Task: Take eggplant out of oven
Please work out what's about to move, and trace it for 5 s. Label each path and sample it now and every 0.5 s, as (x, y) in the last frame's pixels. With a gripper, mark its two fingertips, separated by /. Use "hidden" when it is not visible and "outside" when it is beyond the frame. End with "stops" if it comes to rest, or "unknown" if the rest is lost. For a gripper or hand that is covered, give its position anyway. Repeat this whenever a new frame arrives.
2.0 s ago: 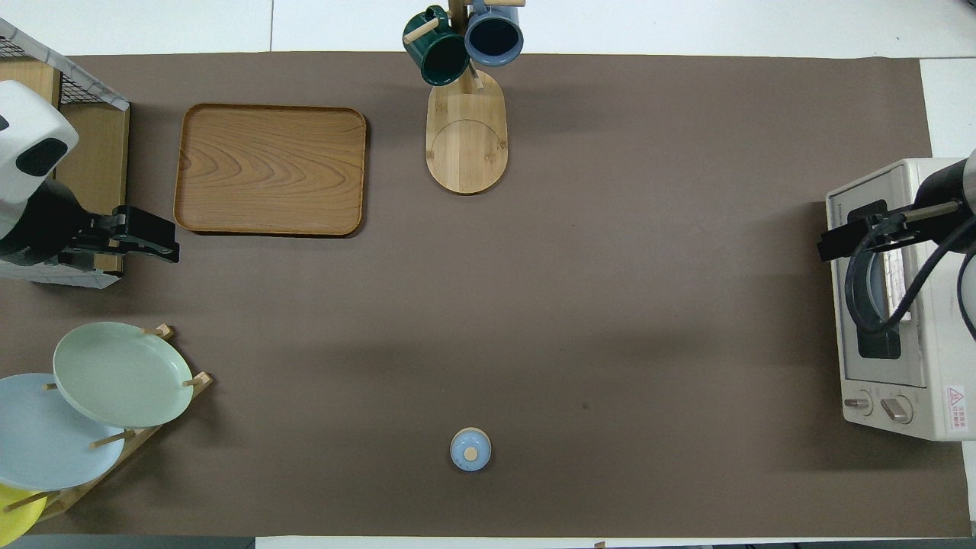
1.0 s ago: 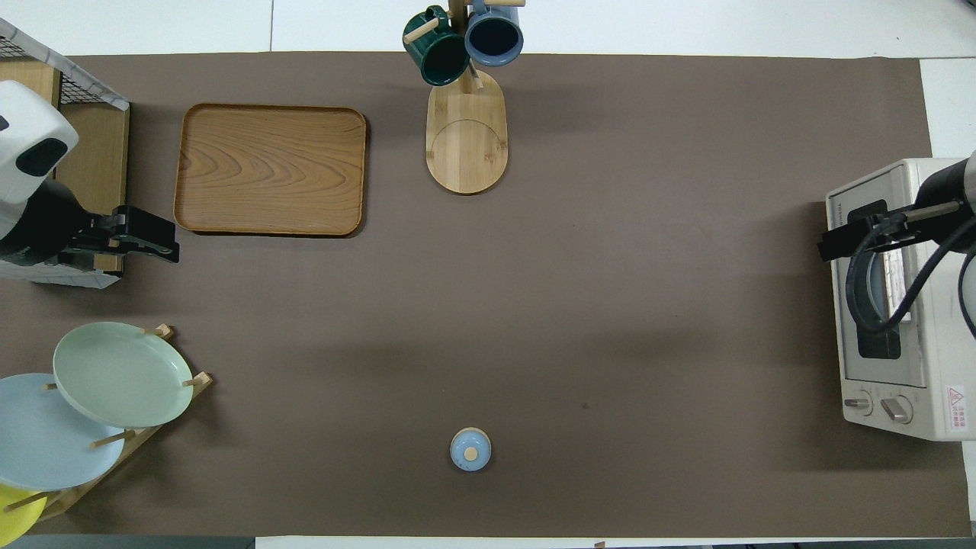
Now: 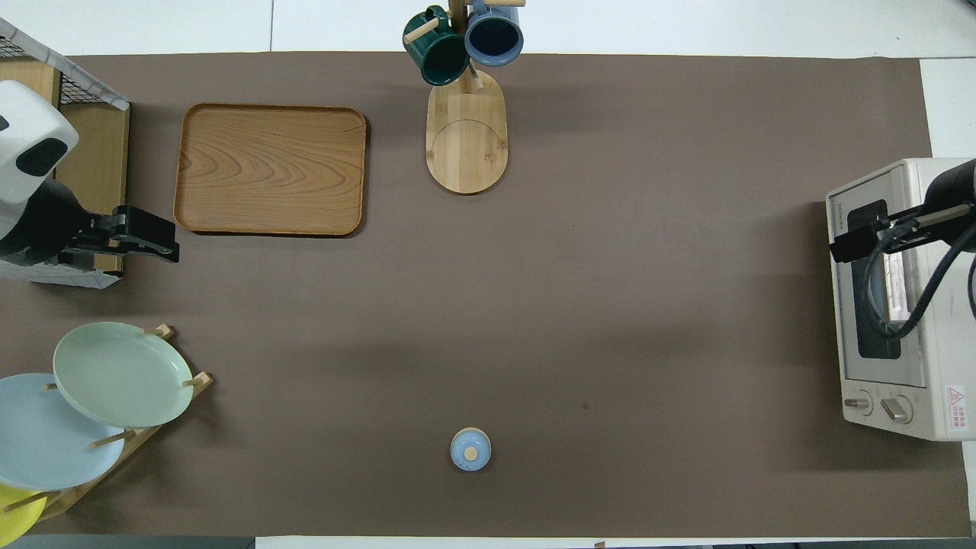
toaster oven door: (874, 282) (874, 282) (874, 282) (874, 282) (873, 282) (863, 282) (828, 282) (804, 283) (793, 284) stops
robot's right gripper: (896, 235)/(836, 252) (867, 251)/(865, 252) (885, 268)/(884, 268) (890, 273)/(889, 273) (895, 276)/(894, 276) (883, 276)/(882, 276) (804, 276)/(804, 276) (746, 275)/(746, 275) (733, 277)/(732, 277) (724, 276)/(724, 276) (710, 268)/(709, 268)

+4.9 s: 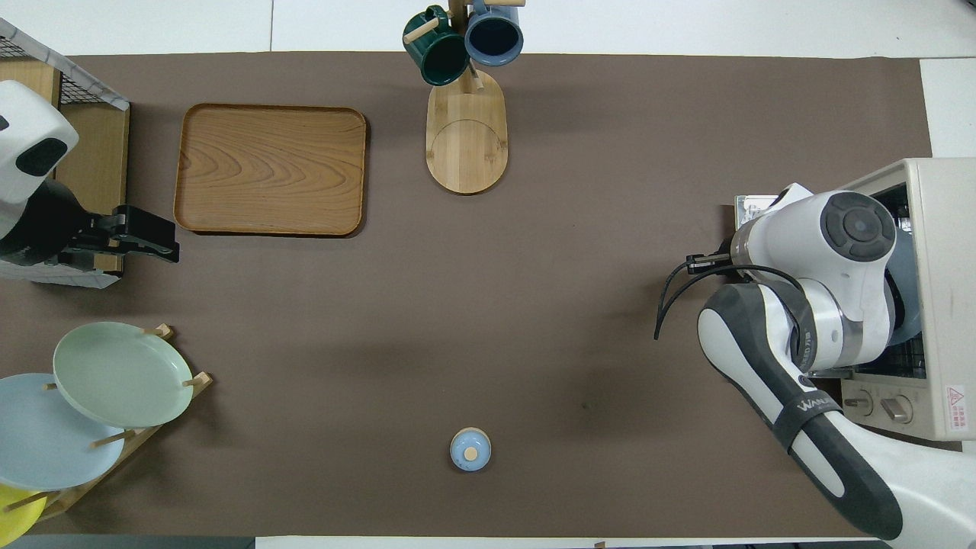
light blue plate: (880, 285) hidden (869, 279) (870, 277) (844, 267) (732, 270) (591, 289) (491, 305) (468, 311) stops
dark purple eggplant: hidden hidden (871, 271) (872, 271) (845, 261) hidden hidden (512, 299) (478, 309) (466, 314) (462, 316)
robot's left gripper: (169, 250)/(88, 259) (169, 250)/(88, 259) (169, 251)/(88, 259) (169, 251)/(88, 259) (169, 251)/(88, 259) (168, 248)/(88, 257) (153, 238)/(73, 249) (150, 230)/(69, 242) (148, 225)/(68, 237) (155, 224)/(76, 235) (286, 227)/(217, 242)
robot's right gripper: (705, 269)/(704, 270) (793, 276)/(767, 277) (819, 282)/(793, 284) (820, 288)/(800, 290) (802, 284)/(800, 285) (680, 285)/(678, 285) (522, 307)/(521, 307) (425, 315)/(424, 315) (425, 312)/(406, 312) (571, 270)/(570, 270) (656, 286)/(655, 286)

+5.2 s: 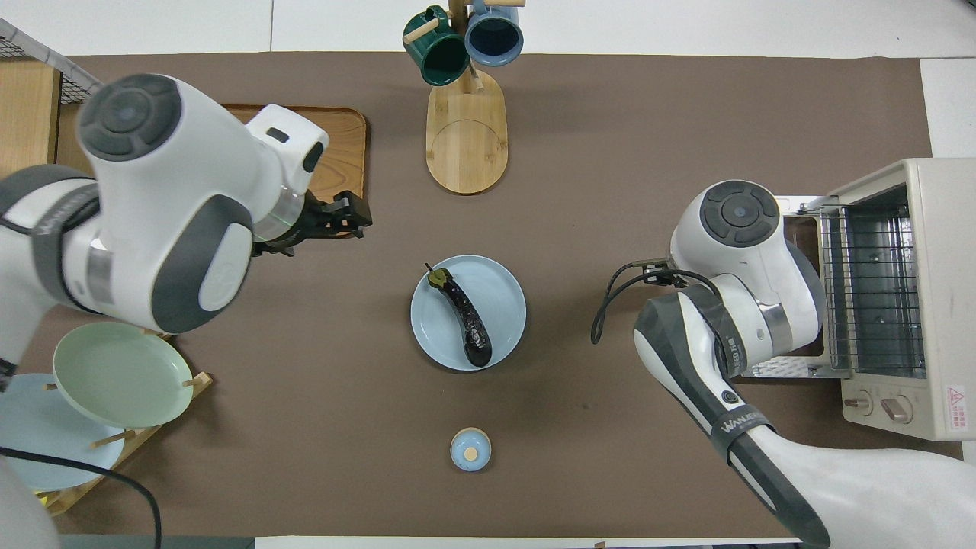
toaster oven door: (788, 287) (788, 287) (789, 286) (790, 285) (812, 284) (843, 282) (866, 282) (873, 282) stops
dark purple eggplant: (462, 316) (462, 316) (462, 316) (462, 316) (463, 316) (459, 310) (450, 298) (329, 212) (279, 174) (273, 163) (284, 164)
robot's left gripper: (354, 226)/(291, 244) (440, 249)/(388, 276) (467, 263)/(423, 295) (482, 282)/(438, 314) (484, 291)/(443, 320) (470, 305)/(456, 315) (453, 285)/(439, 295) (343, 200)/(326, 204) (284, 167)/(267, 168) (281, 160)/(265, 160) (286, 155)/(241, 153)
robot's right gripper: (678, 283)/(678, 283) (713, 281)/(713, 281) (721, 285)/(720, 285) (728, 283)/(727, 283) (759, 276)/(758, 277) (848, 269)/(847, 269) (874, 278)/(873, 279) (873, 273)/(869, 274) (879, 257)/(829, 266) (888, 259)/(813, 273) (900, 260)/(825, 272)

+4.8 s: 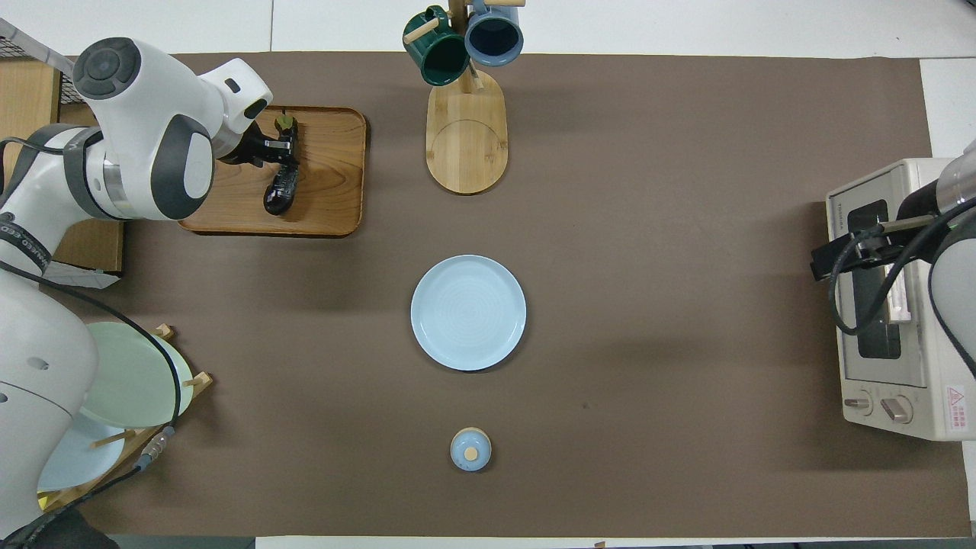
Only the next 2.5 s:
robot's left gripper: (289, 159)/(261, 158) (249, 153)/(186, 154) (162, 199)/(84, 203) (157, 273)/(75, 277) (147, 277)/(62, 282) (151, 278)/(68, 283)
robot's right gripper: (892, 258)/(817, 271) (907, 263)/(830, 276) stops

